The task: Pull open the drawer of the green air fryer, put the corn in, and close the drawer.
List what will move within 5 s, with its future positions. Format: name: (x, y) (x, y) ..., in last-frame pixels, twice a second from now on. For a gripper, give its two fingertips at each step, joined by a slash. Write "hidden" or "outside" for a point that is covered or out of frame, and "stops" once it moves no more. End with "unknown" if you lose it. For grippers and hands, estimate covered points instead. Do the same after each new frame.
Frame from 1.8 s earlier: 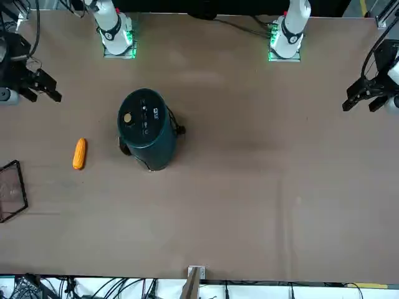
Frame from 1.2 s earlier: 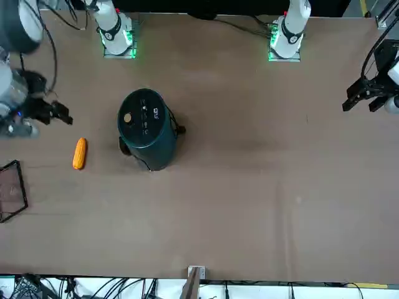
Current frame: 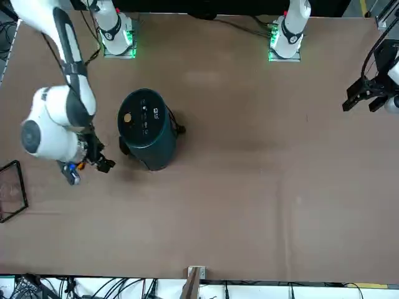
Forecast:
green air fryer drawer: (143, 145) (143, 145) (143, 145) (143, 145) (143, 145) (143, 145) (143, 145) (143, 145) (141, 146) (133, 148) (125, 150)
left gripper: (103, 148)/(114, 164) (109, 139)/(117, 158) (113, 132)/(118, 152) (114, 128)/(117, 149) (116, 128)/(119, 149) (118, 131)/(121, 151) (120, 133)/(122, 152) (122, 143)/(123, 149) (121, 143)/(122, 151) (112, 145)/(112, 154) (104, 148)/(104, 157)

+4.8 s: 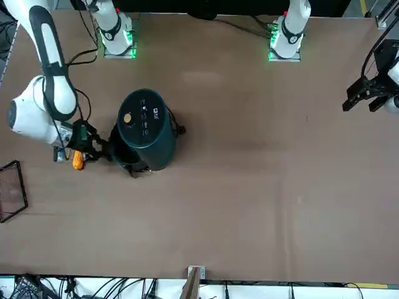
yellow corn cob: (79, 154) (79, 154) (79, 154) (80, 154) (80, 154) (79, 154) (79, 154) (77, 154) (79, 153) (91, 148) (105, 147)
left gripper: (106, 146)/(106, 156) (102, 149)/(102, 159) (99, 147)/(99, 163) (87, 144)/(92, 164) (72, 142)/(82, 157) (72, 148)/(81, 153) (78, 154)/(85, 155) (80, 155)/(84, 157) (81, 154)/(86, 156) (93, 149)/(98, 150) (107, 147)/(112, 149)

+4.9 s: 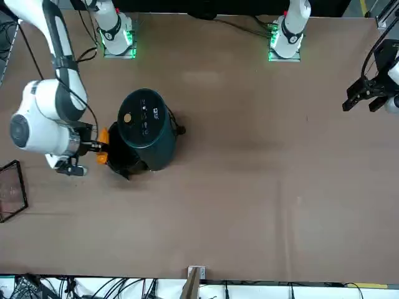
yellow corn cob: (103, 146) (110, 147) (117, 148) (129, 154) (133, 153) (127, 154) (123, 153) stops
left gripper: (105, 147)/(110, 148) (111, 147)/(117, 148) (114, 146)/(120, 148) (110, 146)/(119, 148) (96, 145)/(105, 149) (85, 142)/(97, 154) (86, 143)/(93, 160) (90, 144)/(93, 163) (95, 144)/(97, 164) (100, 145)/(102, 165) (102, 148)/(102, 162)

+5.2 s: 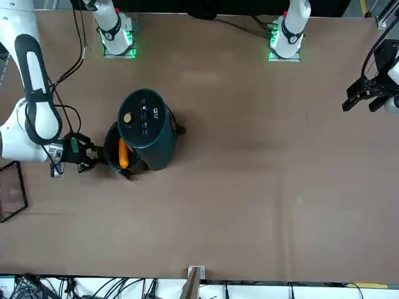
yellow corn cob: (123, 153) (129, 150) (132, 148) (134, 147) hidden hidden hidden hidden hidden hidden hidden
green air fryer drawer: (122, 151) (129, 149) (133, 149) (136, 148) (139, 147) stops
left gripper: (103, 150)/(103, 160) (110, 148)/(110, 159) (114, 147)/(114, 158) (117, 146)/(117, 157) (120, 145)/(120, 156) (122, 145)/(122, 156) (123, 144)/(123, 156) (121, 140)/(124, 158) (113, 134)/(118, 154) (94, 127)/(103, 147) (67, 123)/(80, 136)

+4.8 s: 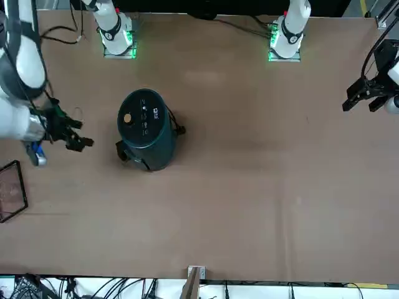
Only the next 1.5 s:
left gripper: (82, 125)/(93, 143) (52, 121)/(67, 128) (32, 113)/(56, 116) (28, 109)/(52, 111)

